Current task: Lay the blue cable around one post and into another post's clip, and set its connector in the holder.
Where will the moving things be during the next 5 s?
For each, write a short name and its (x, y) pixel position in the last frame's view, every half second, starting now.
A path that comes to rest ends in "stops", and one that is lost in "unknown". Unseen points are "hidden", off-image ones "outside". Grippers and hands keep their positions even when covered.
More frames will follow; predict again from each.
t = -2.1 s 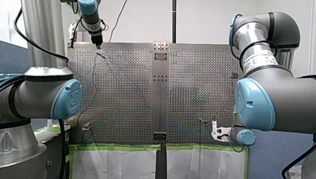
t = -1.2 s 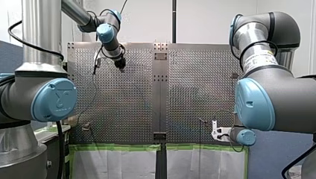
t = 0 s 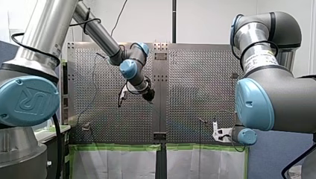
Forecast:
robot's left gripper: (152, 99) (156, 111) (161, 116) (165, 123) (172, 125) (179, 127) (181, 127) (184, 122) (184, 125) (184, 127) (185, 130)
robot's right gripper: (224, 134) (220, 132) (218, 131) (218, 132) (217, 127) (216, 126) stops

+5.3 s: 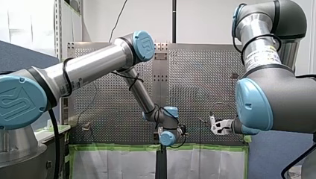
blue cable with connector: (125, 87) (126, 87) (126, 87) (126, 87) (127, 87) (128, 87) (129, 87) (130, 87) stops
robot's left gripper: (184, 129) (185, 129) (184, 129) (188, 128) (191, 128) (196, 125) (198, 124) (200, 129) (200, 128) stops
robot's right gripper: (215, 125) (215, 126) (216, 126) (216, 126) (221, 125) (224, 123) (226, 121) (226, 121) stops

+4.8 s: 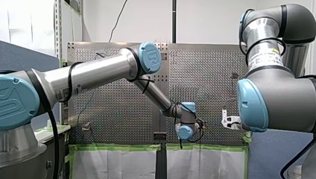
blue cable with connector: (131, 88) (132, 89) (133, 89) (133, 89) (133, 90) (133, 92) (133, 93) (132, 94) (132, 96) (132, 97) (132, 98)
robot's left gripper: (201, 124) (202, 127) (201, 124) (199, 126) (198, 125) (198, 128) (195, 127) (196, 127) (197, 125) (198, 116) (194, 126)
robot's right gripper: (227, 122) (230, 122) (232, 122) (233, 121) (232, 121) (234, 121) (235, 121) stops

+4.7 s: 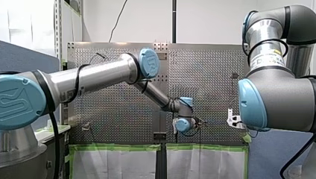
robot's left gripper: (197, 122) (194, 126) (193, 123) (190, 122) (188, 119) (188, 119) (186, 119) (186, 121) (187, 117) (186, 120) (191, 123)
robot's right gripper: (235, 122) (237, 121) (237, 120) (237, 120) (238, 120) (239, 117) (243, 114) (243, 114) (241, 115) stops

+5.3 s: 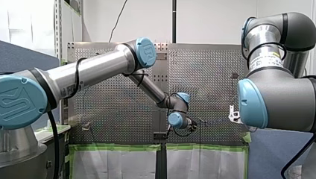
robot's left gripper: (195, 127) (199, 124) (200, 123) (198, 123) (190, 111) (185, 104) (182, 97) (177, 92) (171, 85) (164, 81) (158, 76)
robot's right gripper: (239, 116) (238, 116) (238, 116) (238, 116) (238, 116) (236, 116) (235, 116) (234, 116) (233, 116) stops

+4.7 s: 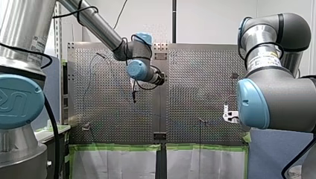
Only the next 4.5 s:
blue cable with connector: (130, 106) (130, 106) (130, 106) (130, 105) (130, 105) (131, 101) (133, 95) (135, 90) (136, 86) (136, 89)
robot's left gripper: (162, 80) (155, 72) (150, 80) (143, 93) stops
robot's right gripper: (231, 116) (230, 115) (229, 115) (227, 115) (226, 113) (224, 107) (213, 95) (214, 83) (218, 68) (226, 68)

